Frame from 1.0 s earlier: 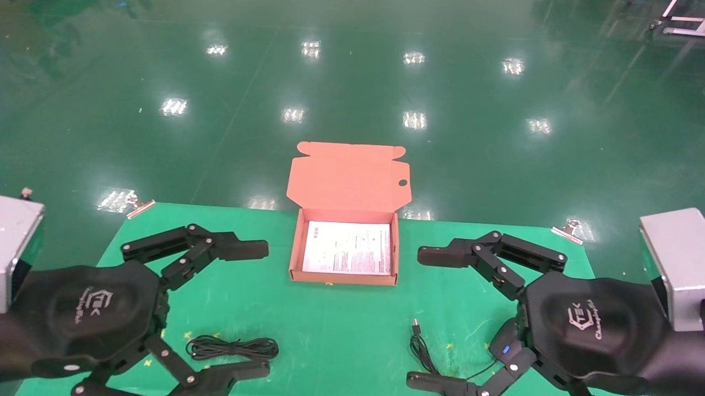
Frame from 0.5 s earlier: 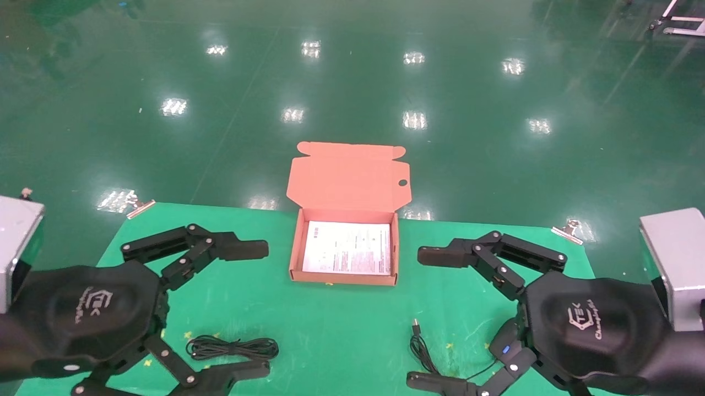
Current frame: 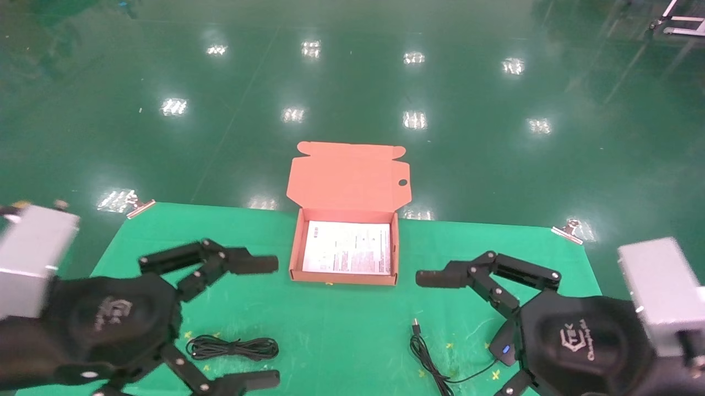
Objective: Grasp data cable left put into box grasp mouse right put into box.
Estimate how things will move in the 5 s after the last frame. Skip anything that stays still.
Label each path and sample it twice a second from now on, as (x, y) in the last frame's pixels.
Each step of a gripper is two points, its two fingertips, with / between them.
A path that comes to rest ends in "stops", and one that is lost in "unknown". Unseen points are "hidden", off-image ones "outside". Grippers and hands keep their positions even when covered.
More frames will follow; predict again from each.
coiled black data cable: (232, 349) (232, 349) (232, 349) (232, 349) (232, 349) (232, 349) (232, 349) (232, 349) (234, 334) (237, 297) (240, 260)
black wired mouse: (510, 340) (510, 340) (510, 340) (510, 340) (510, 340) (510, 340) (510, 340) (510, 340) (506, 329) (497, 301) (488, 273)
robot's left gripper: (274, 381)/(275, 293) outside/(277, 356) outside/(245, 347) (223, 389)/(230, 340) (229, 386)/(232, 340) (228, 382)/(230, 339) (231, 375)/(231, 334) (231, 372)/(231, 342) (232, 364)/(232, 351) (232, 353)/(232, 347) (240, 264)/(241, 259)
robot's right gripper: outside/(426, 309) outside/(442, 370) outside/(475, 376) outside/(476, 365) outside/(464, 362) outside/(444, 355) outside/(436, 355) (433, 392)/(436, 362) (433, 383)/(434, 370) (439, 356)/(439, 351) (441, 203)/(443, 200)

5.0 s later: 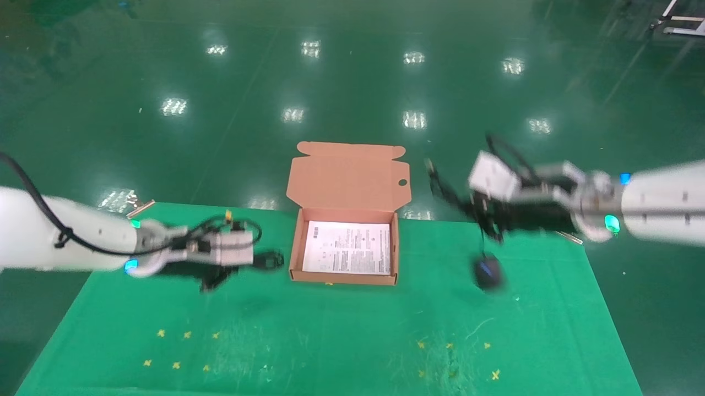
coiled black data cable: (240, 260) (249, 212) (258, 165) (233, 167) (215, 175) (215, 175) (215, 175) (215, 175) (261, 193) (308, 210) (355, 228)
black wired mouse: (488, 273) (423, 228) (358, 184) (338, 195) (321, 228) (337, 248) (334, 254) (327, 252) (329, 254) stops
robot's left gripper: (240, 264)/(241, 259) (263, 178)/(262, 172) (245, 172)/(244, 166) (209, 187)/(208, 181) (206, 188)/(205, 183) (206, 188)/(205, 183) (206, 188)/(205, 183) (210, 191)/(209, 186) (266, 213)/(266, 208) (321, 227)/(321, 222) (345, 230)/(345, 225)
robot's right gripper: (441, 203)/(443, 200) (353, 102)/(354, 98) (329, 112)/(330, 107) (315, 147)/(316, 143) (305, 179)/(306, 175) (329, 200)/(331, 197) (338, 229)/(340, 226) (336, 232)/(339, 227) (357, 214)/(364, 200) (398, 198)/(414, 171) (420, 200)/(442, 165)

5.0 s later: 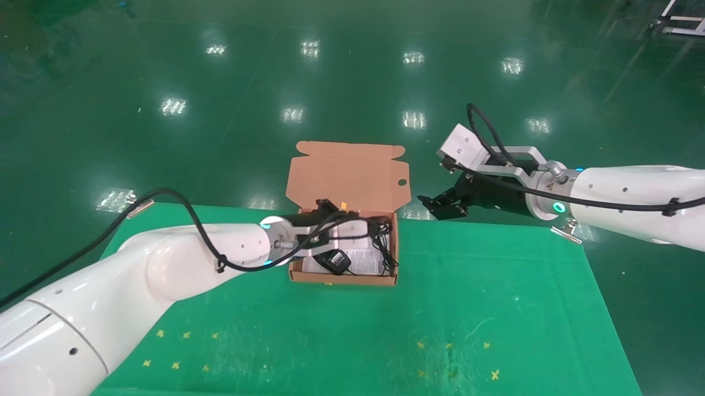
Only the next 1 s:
robot's left gripper: (345, 230)/(345, 225) (348, 230)/(348, 222) (339, 213)/(338, 196)
robot's right gripper: (420, 200)/(442, 165) (422, 201)/(445, 164) (418, 181)/(441, 142)

